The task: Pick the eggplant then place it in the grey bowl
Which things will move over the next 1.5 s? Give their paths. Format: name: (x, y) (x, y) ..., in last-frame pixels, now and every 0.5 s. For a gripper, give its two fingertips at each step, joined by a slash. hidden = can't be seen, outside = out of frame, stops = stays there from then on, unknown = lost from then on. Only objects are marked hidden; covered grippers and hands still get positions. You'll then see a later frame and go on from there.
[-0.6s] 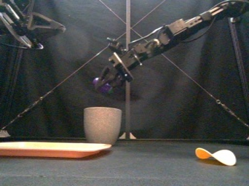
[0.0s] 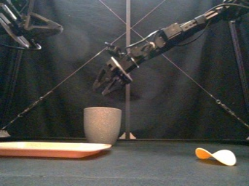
right gripper: (94, 89)/(103, 95) (130, 49)/(134, 61) (191, 7)/(181, 27) (206, 9)/(191, 30)

